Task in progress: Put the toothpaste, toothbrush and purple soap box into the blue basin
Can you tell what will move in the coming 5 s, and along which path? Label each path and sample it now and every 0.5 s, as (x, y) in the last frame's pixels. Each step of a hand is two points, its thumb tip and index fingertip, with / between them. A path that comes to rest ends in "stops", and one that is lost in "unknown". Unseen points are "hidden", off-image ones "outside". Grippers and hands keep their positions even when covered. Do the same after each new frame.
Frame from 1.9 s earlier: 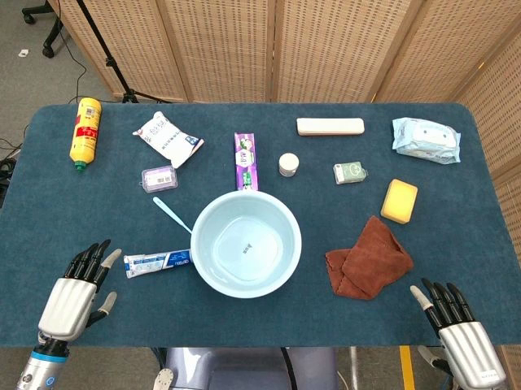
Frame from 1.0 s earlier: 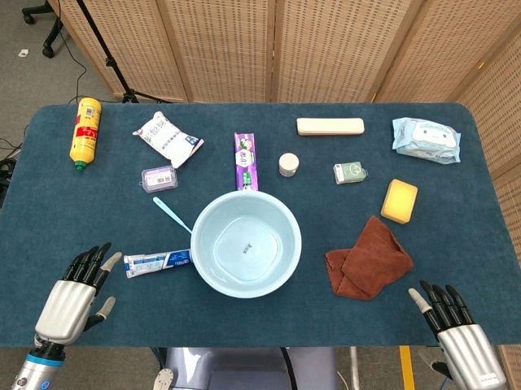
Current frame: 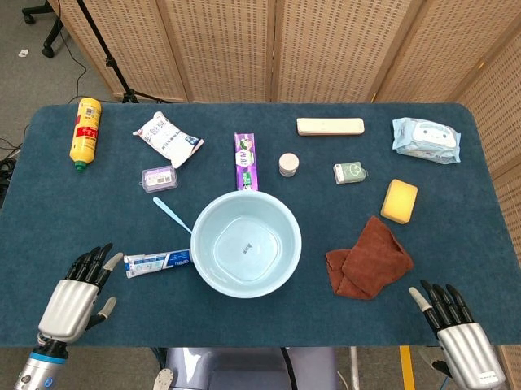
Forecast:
blue and white toothpaste tube: (160, 262) (160, 262) (160, 262) (160, 262) (160, 262) (159, 266) (154, 264) (144, 244) (184, 233) (227, 222) (248, 231)
left robot hand: (113, 299)/(122, 254) (119, 290)/(127, 244) (132, 281)/(140, 236) (152, 277)/(163, 234) (167, 279)/(180, 239) (169, 279)/(179, 251) (169, 273)/(176, 248) (160, 254)/(167, 227) (197, 243)/(203, 217) (239, 234)/(246, 208) (251, 243)/(260, 215)
right robot hand: (421, 349)/(410, 288) (420, 349)/(410, 288) (420, 349)/(410, 288) (421, 348)/(412, 288) (422, 347)/(415, 287) (423, 346)/(416, 286) (424, 346)/(418, 285) (424, 347)/(418, 286) (425, 347)/(419, 286) (426, 346)/(422, 284) (426, 345)/(424, 283)

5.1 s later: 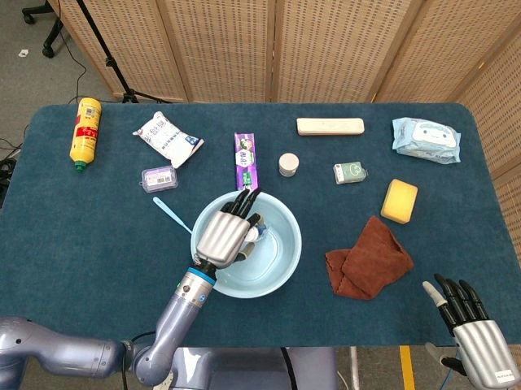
blue and white toothpaste tube: (252, 233) (258, 260) stops
left robot hand: (252, 245)/(261, 218) (239, 236)/(253, 188) (221, 232)/(237, 184) (170, 233)/(190, 192) (147, 231)/(164, 198) (151, 227)/(164, 198) (160, 223)/(170, 198) (168, 222)/(177, 198) (172, 223)/(182, 200) (171, 224)/(180, 203) (170, 224)/(178, 205)

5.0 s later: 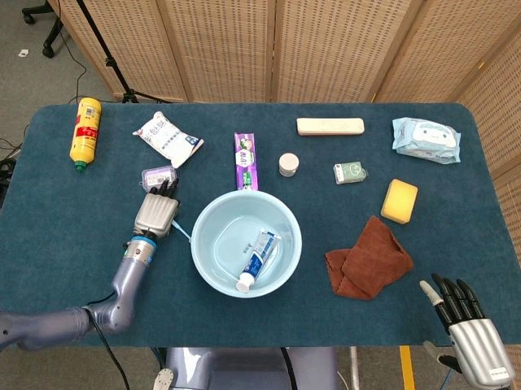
light blue toothbrush: (173, 222) (173, 221) (169, 210) (165, 198) (179, 194) (241, 225) (258, 244) (260, 236) stops
left robot hand: (170, 224)/(178, 205) (168, 223)/(177, 204) (162, 214)/(171, 193) (156, 199)/(161, 179) (171, 196)/(176, 174) (233, 223)/(240, 203) (245, 239)/(256, 216) (225, 229)/(238, 192) (174, 210)/(183, 169) (146, 206)/(152, 166) (150, 198)/(155, 160)

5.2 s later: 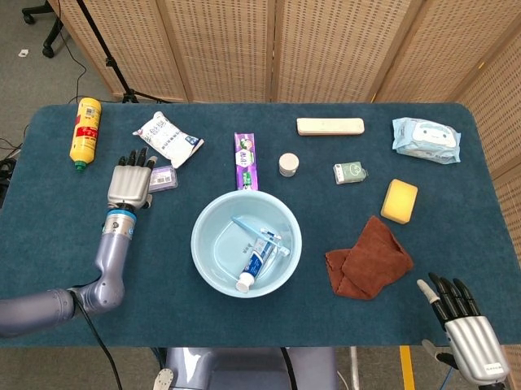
purple soap box: (160, 179) (160, 179) (160, 179) (160, 179) (159, 179) (159, 180) (159, 180) (162, 180) (165, 177) (176, 173) (202, 177)
left robot hand: (151, 196)/(155, 158) (148, 190)/(152, 154) (151, 192)/(154, 157) (157, 193)/(161, 158) (160, 194)/(164, 161) (160, 193)/(165, 164) (161, 193)/(165, 165) (163, 193)/(167, 164) (167, 190)/(170, 160) (176, 187)/(182, 155) (201, 193)/(210, 158)

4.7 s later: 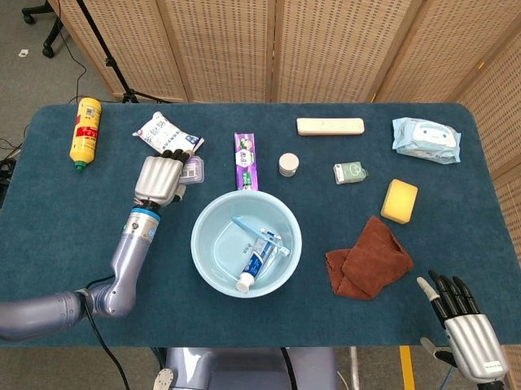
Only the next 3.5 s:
purple soap box: (184, 171) (218, 182) (257, 218) (257, 233) (234, 255) (228, 260) stops
left robot hand: (183, 186)/(190, 153) (216, 199)/(228, 163) (251, 233)/(269, 201) (247, 247)/(265, 213) (228, 247)/(247, 206) (179, 247)/(194, 201) (140, 266)/(149, 218) (119, 280)/(124, 232)

